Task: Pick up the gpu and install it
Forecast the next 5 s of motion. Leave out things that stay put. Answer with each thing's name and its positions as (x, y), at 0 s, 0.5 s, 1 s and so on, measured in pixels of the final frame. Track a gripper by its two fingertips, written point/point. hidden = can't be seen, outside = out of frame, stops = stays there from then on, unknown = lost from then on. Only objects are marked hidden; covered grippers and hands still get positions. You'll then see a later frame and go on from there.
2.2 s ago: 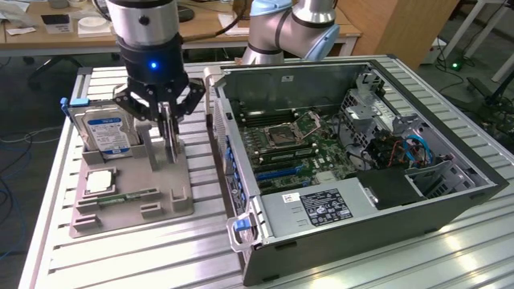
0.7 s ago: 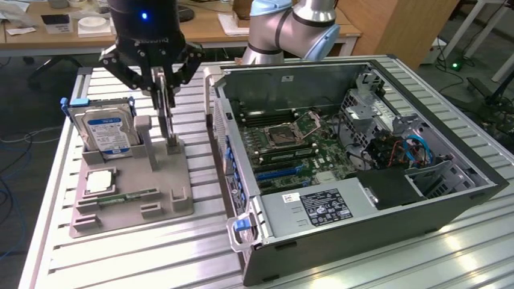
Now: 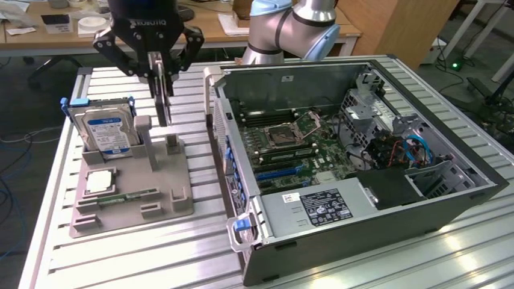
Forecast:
graphics card: (161, 88) (160, 86) (163, 85) (172, 84) (181, 84) (192, 83) (204, 82) (217, 81) (230, 80) (243, 80) (257, 79)
gripper: (169, 92)/(156, 94) (168, 90)/(155, 91) (169, 90)/(156, 91) (175, 89)/(162, 91) (185, 89)/(172, 90) (197, 88)/(184, 89) (208, 87)/(196, 88) (220, 86)/(209, 87) (232, 85)/(220, 86) (243, 84)/(232, 85) (255, 83)/(245, 84)

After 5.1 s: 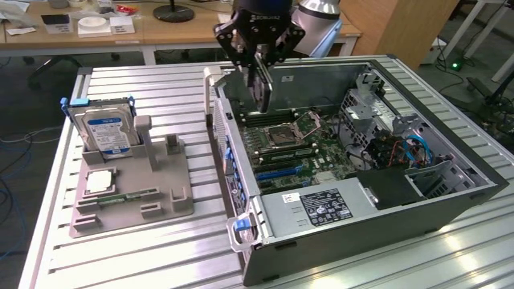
graphics card: (259, 79) (273, 78) (286, 77) (298, 77) (309, 76) (318, 76) (326, 75) stops
gripper: (258, 83)/(247, 84) (271, 82)/(260, 83) (283, 81)/(273, 82) (294, 80)/(285, 81) (306, 79)/(296, 80) (317, 78)/(308, 79) (327, 77)/(318, 78) stops

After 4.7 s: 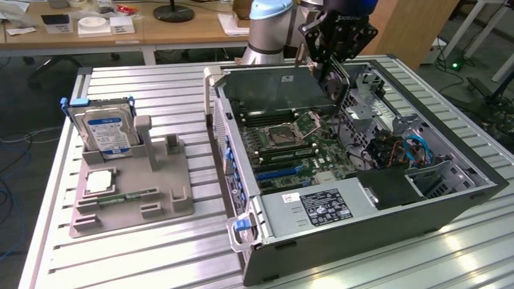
graphics card: (329, 75) (328, 74) (328, 74) (327, 73) (325, 72) (324, 72) (323, 71) stops

